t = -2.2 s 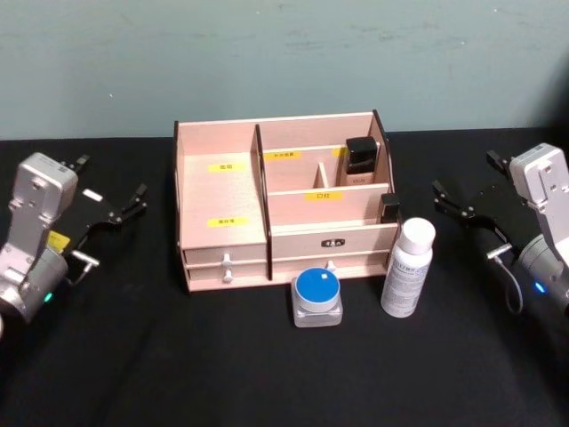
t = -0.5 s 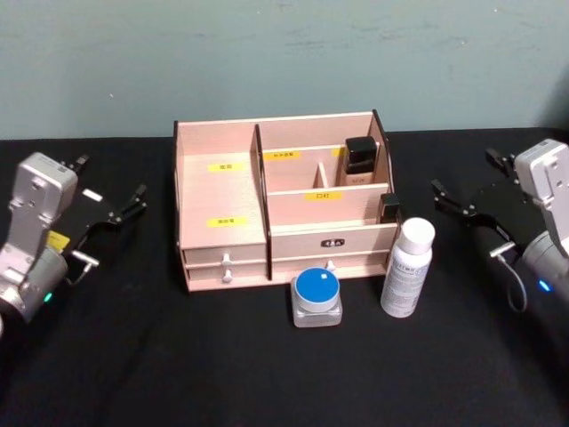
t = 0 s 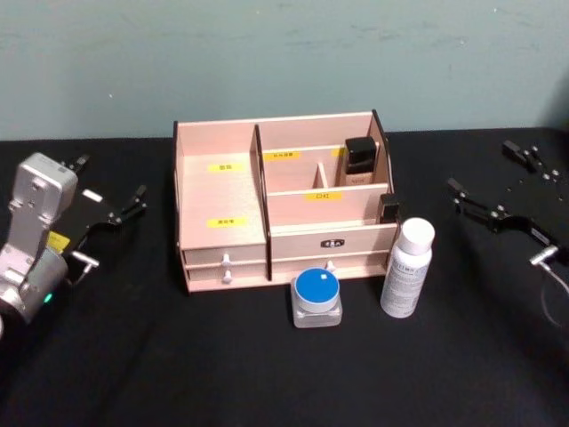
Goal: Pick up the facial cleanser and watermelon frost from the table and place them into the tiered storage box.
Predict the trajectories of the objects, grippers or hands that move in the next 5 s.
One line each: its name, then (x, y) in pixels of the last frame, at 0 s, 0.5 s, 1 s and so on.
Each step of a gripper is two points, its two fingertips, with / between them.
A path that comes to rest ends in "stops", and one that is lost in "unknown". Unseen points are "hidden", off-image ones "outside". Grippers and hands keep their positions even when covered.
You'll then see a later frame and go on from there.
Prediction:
white cleanser bottle: (408, 268) (408, 268) (408, 268) (408, 268) (408, 268) (408, 268) (408, 268) (408, 268) (409, 267) (400, 261) (368, 221)
robot's right gripper: (454, 184)/(507, 148) (453, 219)/(506, 178) (427, 284)/(473, 242) (420, 284)/(465, 245) (404, 278)/(447, 242) (394, 267)/(437, 232) (386, 264)/(427, 230) (386, 263)/(426, 230) (393, 257)/(418, 236) (390, 254)/(415, 234) (350, 219)/(374, 192)

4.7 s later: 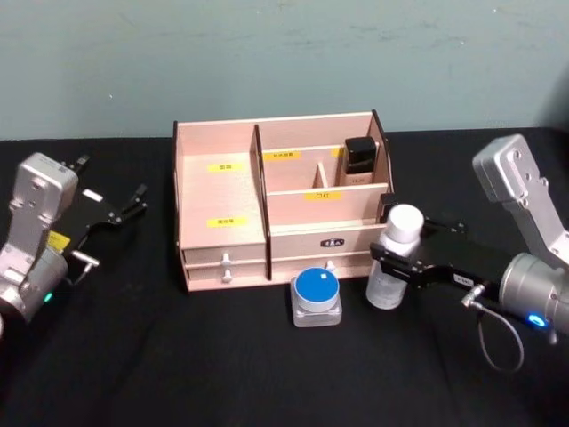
white cleanser bottle: (394, 257) (351, 197) (325, 162) (319, 142) (308, 135) (302, 133) (301, 137) (300, 150) (299, 162) (295, 162) (291, 163)
robot's right gripper: (378, 248)/(403, 226) (334, 193)/(359, 166) (304, 154)/(329, 129) (299, 132)/(324, 109) (288, 124)/(313, 102) (283, 127)/(307, 105) (283, 130)/(306, 109) (283, 144)/(306, 123) (284, 154)/(306, 134) (278, 159)/(313, 127) (286, 138)/(327, 100)

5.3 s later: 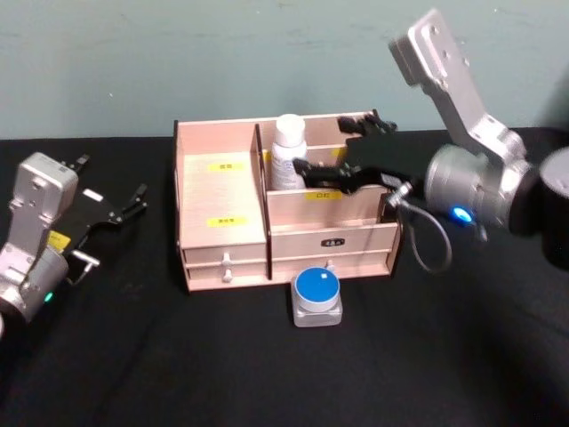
robot's right gripper: (302, 170)/(345, 130) (313, 253)/(359, 212) (323, 298)/(370, 259) (315, 319)/(362, 281) (312, 321)/(357, 284) (308, 321)/(353, 284) (307, 317)/(351, 281) (302, 306)/(346, 271) (299, 304)/(342, 270) (295, 304)/(338, 270) (294, 305)/(337, 271)

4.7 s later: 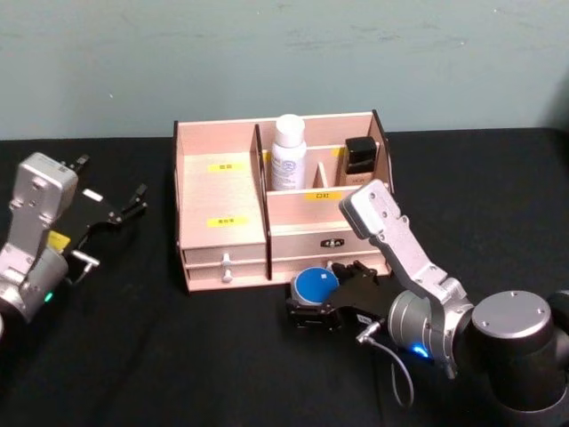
clear jar with blue lid: (317, 297) (317, 297) (315, 298) (311, 293) (280, 263) (234, 220) (226, 197) (224, 192) (223, 197) (225, 202) (225, 203)
robot's right gripper: (294, 305)/(337, 271) (295, 305)/(336, 271) (300, 300)/(330, 275) (298, 297)/(329, 272) (274, 269)/(304, 241) (216, 220)/(247, 189) (210, 198)/(242, 169) (210, 192)/(241, 165) (207, 200)/(238, 172) (211, 205)/(241, 178) (208, 193)/(252, 156)

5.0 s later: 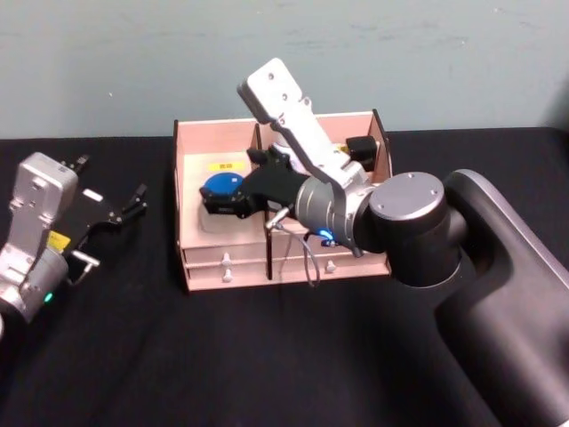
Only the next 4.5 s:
robot's right gripper: (208, 193)/(252, 156) (216, 157)/(265, 116) (295, 106)/(357, 66) (396, 106)/(463, 82) (399, 155)/(459, 133) (399, 163)/(458, 142) stops

